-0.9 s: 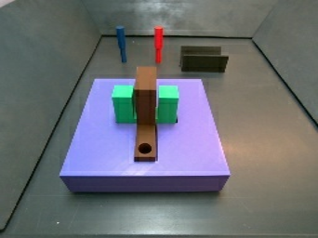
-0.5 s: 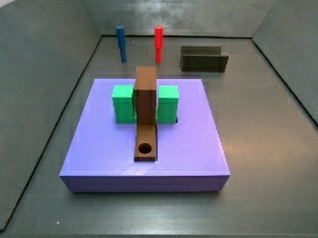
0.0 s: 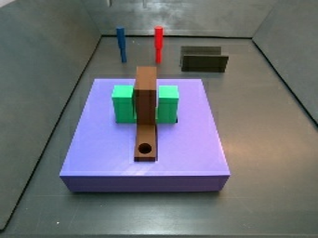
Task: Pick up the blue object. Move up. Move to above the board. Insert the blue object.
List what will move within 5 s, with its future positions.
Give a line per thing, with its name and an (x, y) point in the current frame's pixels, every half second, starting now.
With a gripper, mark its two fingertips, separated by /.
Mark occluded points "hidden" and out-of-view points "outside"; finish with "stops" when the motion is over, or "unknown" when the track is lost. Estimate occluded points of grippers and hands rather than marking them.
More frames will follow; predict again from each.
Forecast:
blue hexagonal peg: (122, 44) (122, 44) (122, 44) (122, 44) (123, 44) (124, 44) (123, 44) (121, 36) (117, 4) hidden hidden
gripper: (143, 6)/(110, 5) (138, 19)/(107, 17) (135, 29)/(104, 27) (135, 36)/(105, 34) (128, 35)/(115, 34) (130, 34)/(116, 33) (130, 34)/(116, 33) (128, 28)/(114, 28) outside outside outside

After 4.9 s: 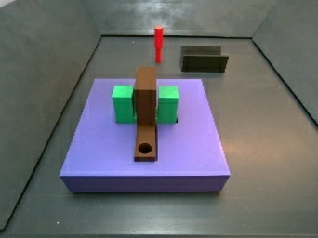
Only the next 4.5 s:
blue hexagonal peg: hidden (150, 0) (148, 17) (146, 66) (140, 104) (142, 115) (143, 120) (144, 128) (146, 136) (143, 137)
gripper: outside outside outside (166, 44)/(128, 45) (153, 92)/(120, 92) (150, 100)/(117, 100) (158, 102)/(126, 102) (159, 117)/(128, 116) (162, 123)/(133, 123) (160, 125)/(131, 125)

